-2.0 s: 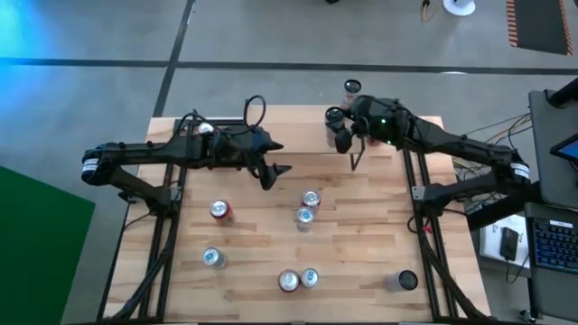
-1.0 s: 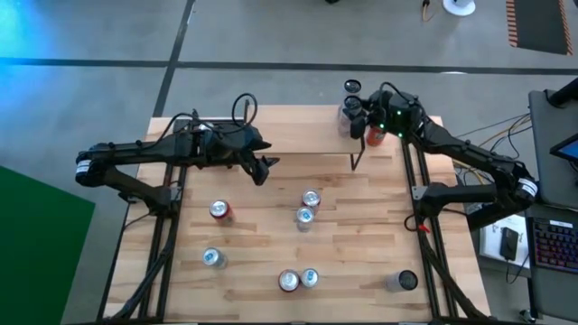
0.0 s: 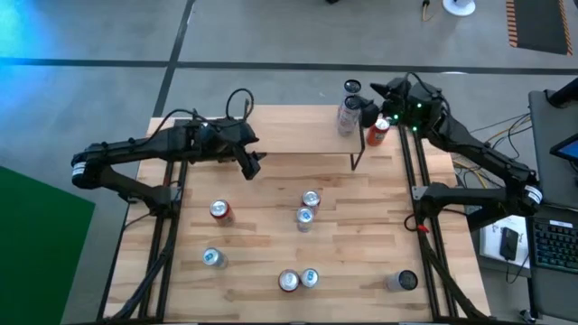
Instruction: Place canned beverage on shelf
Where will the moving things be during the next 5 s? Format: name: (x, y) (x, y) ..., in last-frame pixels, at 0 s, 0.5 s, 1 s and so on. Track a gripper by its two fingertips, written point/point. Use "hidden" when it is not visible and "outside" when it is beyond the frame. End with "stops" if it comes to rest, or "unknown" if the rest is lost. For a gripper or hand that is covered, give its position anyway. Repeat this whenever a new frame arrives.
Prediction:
robot's left gripper: (258, 141)/(266, 153) (235, 152)/(243, 161) (227, 182)/(234, 191) (244, 186)/(250, 196) (259, 197)/(265, 208) (289, 215)/(297, 225) (314, 239)/(324, 252) (318, 244)/(328, 256) stops
robot's right gripper: (354, 93)/(369, 82) (362, 81)/(377, 76) (333, 123)/(343, 115) (334, 190)/(343, 181) (369, 233)/(376, 219) (394, 253)/(393, 232) (417, 276)/(408, 254) (423, 292)/(414, 268) (413, 294)/(406, 271) (416, 300)/(406, 274) (413, 295)/(404, 267)

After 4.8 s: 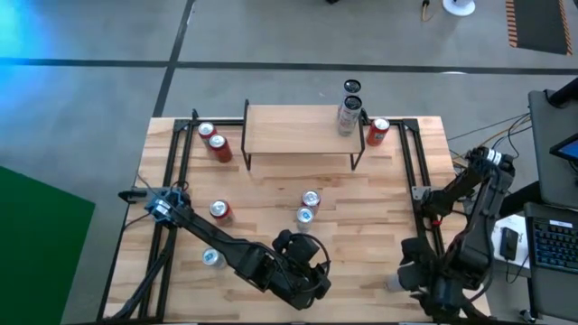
tall silver can with black lid: (401, 281) (399, 279) (396, 277) (370, 259) (348, 208) (348, 180) (348, 152) (348, 135) (350, 133) stops
robot's left gripper: (319, 248)/(329, 260) (319, 248)/(329, 260) (315, 246)/(325, 258) (298, 226)/(308, 239) (261, 195)/(268, 209) (242, 178)/(247, 188) (255, 165)/(261, 172) stops
robot's right gripper: (413, 299)/(403, 270) (411, 290)/(404, 266) (402, 288)/(399, 271) (374, 269)/(374, 252) (352, 212)/(357, 198) (354, 163)/(361, 152) (350, 143)/(356, 131) (348, 136)/(354, 124) (349, 135)/(354, 124) (350, 133)/(356, 120) (351, 132)/(360, 115)

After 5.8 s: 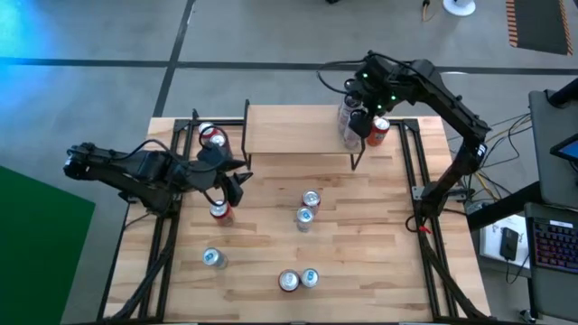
red soda can: (377, 132) (377, 132) (377, 132) (377, 132) (377, 132) (377, 132) (377, 132) (377, 132) (379, 137) (380, 145) (379, 157)
robot's left gripper: (246, 163)/(252, 172) (243, 162)/(247, 168) (242, 164)/(245, 167) (242, 166)/(243, 168) (242, 166)/(243, 168) (236, 157)/(239, 159) (231, 156)/(240, 163) (229, 157)/(241, 167) (227, 158)/(239, 167) (227, 157)/(238, 167) (230, 152)/(241, 162)
robot's right gripper: (352, 124)/(363, 107) (376, 102)/(390, 91) (374, 124)/(377, 122) (365, 124)/(365, 124) (360, 126)/(360, 126) (374, 117)/(377, 116) (374, 117)/(390, 112) (371, 122)/(387, 117) (372, 124)/(385, 120) (376, 136)/(388, 133) (385, 144)/(397, 141)

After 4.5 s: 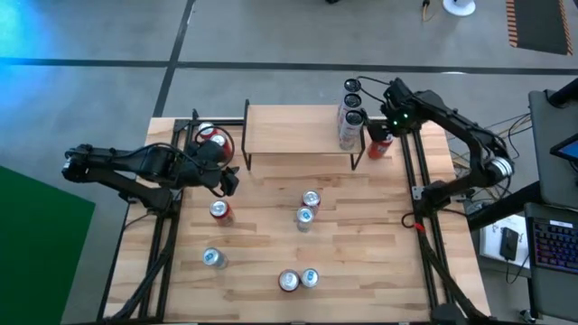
red soda can: (380, 145) (379, 157) (377, 168) (367, 178) (352, 180) (339, 175) (330, 171) (324, 168) (321, 164) (317, 161) (313, 159)
robot's left gripper: (227, 157)/(238, 167) (230, 152)/(241, 162) (238, 149)/(248, 160) (242, 152)/(252, 165) (256, 160)/(264, 174) (266, 156)/(275, 169) (280, 152)/(292, 173) (293, 152)/(303, 175) (294, 150)/(304, 172) (304, 144)/(312, 168) (310, 141)/(318, 166)
robot's right gripper: (376, 136)/(388, 133) (385, 144)/(397, 141) (381, 160)/(393, 157) (367, 175)/(378, 172) (354, 177)/(365, 173) (341, 172)/(352, 165) (333, 166)/(344, 159) (331, 165)/(341, 158) (330, 161)/(340, 154) (324, 157)/(334, 150) (317, 153)/(326, 147)

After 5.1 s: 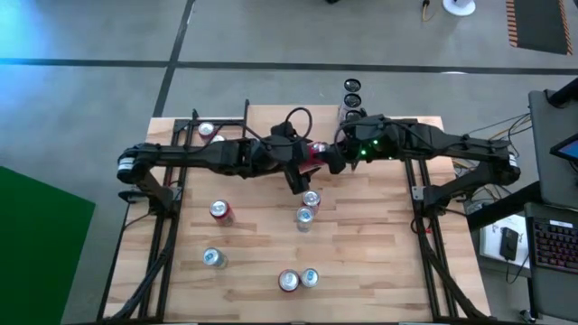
red soda can: (312, 158) (313, 151) (317, 135) (319, 121) (319, 114) (318, 108) stops
robot's left gripper: (311, 142)/(319, 166) (312, 141)/(319, 160) (319, 129)/(327, 147) (326, 102)/(332, 118) (324, 89)/(331, 103) (321, 84)/(327, 97) (321, 91)/(324, 104) (322, 93)/(324, 107) (320, 90)/(323, 105) (318, 87)/(321, 102) (304, 97)/(308, 109)
robot's right gripper: (315, 154)/(324, 148) (312, 155)/(321, 148) (317, 142)/(329, 130) (335, 136)/(344, 121) (351, 129)/(362, 115) (364, 122)/(374, 109) (370, 104)/(384, 92) (359, 106)/(374, 96) (345, 111)/(361, 102) stops

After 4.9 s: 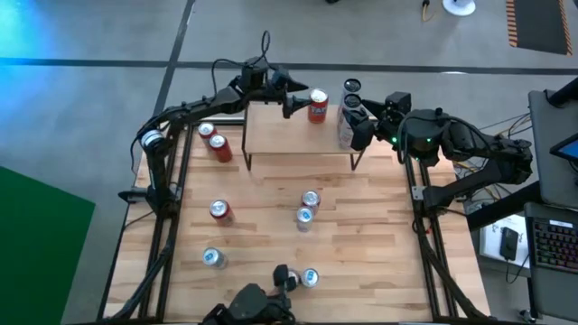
robot's left gripper: (307, 90)/(311, 102) (303, 103)/(307, 111) (306, 102)/(311, 109) (304, 95)/(309, 102) (295, 92)/(300, 100) (283, 128)/(288, 137) (281, 164)/(286, 176) (262, 173)/(269, 184) (252, 185)/(259, 197) (220, 167)/(227, 174) (208, 142)/(220, 144)
robot's right gripper: (343, 111)/(360, 102) (345, 109)/(362, 99) (345, 108)/(363, 98) (345, 108)/(362, 99) (349, 124)/(365, 111) (340, 164)/(347, 144) (317, 196)/(322, 176) (310, 196)/(318, 177) (320, 207)/(325, 188) (338, 193)/(348, 176) (340, 178)/(352, 162)

